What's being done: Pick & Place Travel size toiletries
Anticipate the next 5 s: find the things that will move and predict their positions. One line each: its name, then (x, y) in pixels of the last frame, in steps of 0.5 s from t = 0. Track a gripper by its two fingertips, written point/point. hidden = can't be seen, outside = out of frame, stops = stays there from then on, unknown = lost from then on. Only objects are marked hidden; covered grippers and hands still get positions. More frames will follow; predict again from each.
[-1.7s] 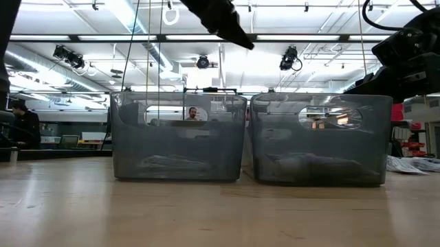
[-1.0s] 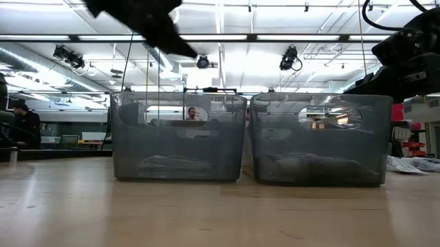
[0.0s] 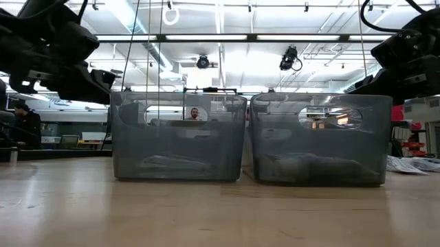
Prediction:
robot's left gripper: (118, 102)/(117, 102) (109, 103)/(108, 103) (109, 83)/(108, 83) (108, 59)/(107, 59) stops
robot's right gripper: (341, 102)/(340, 102) (341, 101)/(340, 102) (341, 101)/(340, 102) (341, 101)/(340, 102) (341, 101)/(340, 102) (341, 101)/(340, 102) (341, 101)/(340, 102) (341, 101)/(340, 102) (341, 101)/(340, 101) (338, 98)/(338, 98) (332, 62)/(331, 62)

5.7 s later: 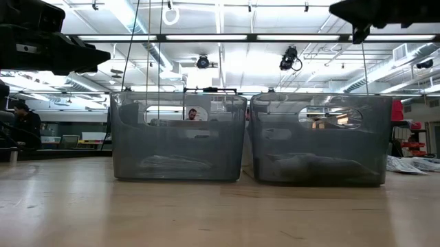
robot's right gripper: (329, 11)/(329, 11) (320, 3)/(320, 3) (312, 20)/(312, 20) (315, 30)/(315, 30) (316, 62)/(316, 62) (313, 66)/(313, 66) (315, 59)/(315, 59) (326, 96)/(327, 96) (327, 118)/(338, 121) (331, 140)/(349, 140) (331, 158)/(348, 157)

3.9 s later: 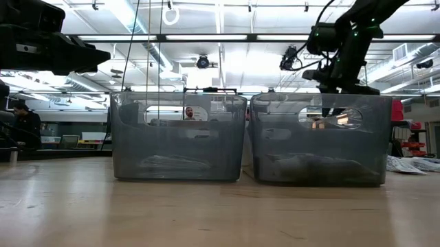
white toiletry in clear wrapper: hidden hidden hidden hidden hidden (328, 118) (309, 73) (291, 46) (280, 66) (269, 85) hidden
robot's right gripper: (326, 116)/(335, 118) (330, 135)/(348, 136) (331, 154)/(348, 153) (334, 162)/(346, 161) (339, 159)/(342, 159) (323, 119)/(326, 120) (289, 53)/(289, 56) (281, 17)/(280, 20) (268, 24)/(267, 27) (256, 74)/(257, 76) (270, 115)/(271, 117)

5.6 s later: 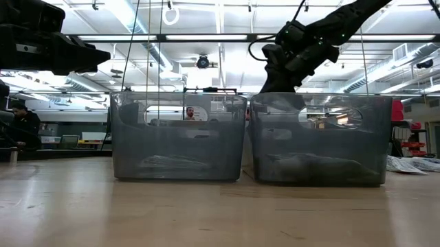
robot's right gripper: (259, 99)/(260, 102) (261, 109)/(266, 117) (262, 90)/(270, 106) (289, 85)/(297, 93) (314, 109)/(323, 111) (318, 128)/(328, 128) (315, 151)/(323, 150) (317, 162)/(324, 159) (319, 162)/(321, 161) (318, 142)/(320, 142) (306, 108)/(307, 108)

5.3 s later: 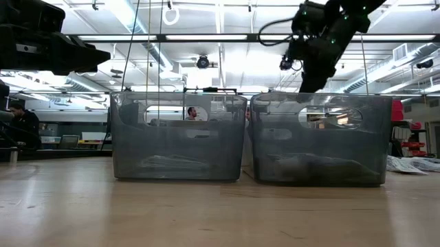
flat toiletry packet: hidden (263, 63) (225, 46) (200, 70) (187, 115) (174, 160) stops
robot's right gripper: (301, 98)/(300, 100) (271, 62)/(270, 65) (234, 53)/(233, 58) (211, 70)/(209, 75) (213, 68)/(209, 85) (227, 31)/(218, 55) (255, 20)/(243, 36) (258, 21)/(247, 35) (270, 19)/(260, 31) (291, 28)/(278, 39) (334, 54)/(311, 65)

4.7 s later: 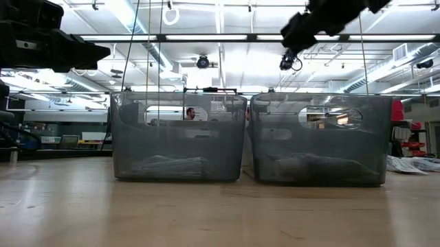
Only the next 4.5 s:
robot's right gripper: (303, 34)/(287, 45) (354, 63)/(327, 75) (390, 91)/(360, 101) (414, 98)/(372, 108) outside/(418, 140) outside/(435, 167) outside outside outside outside

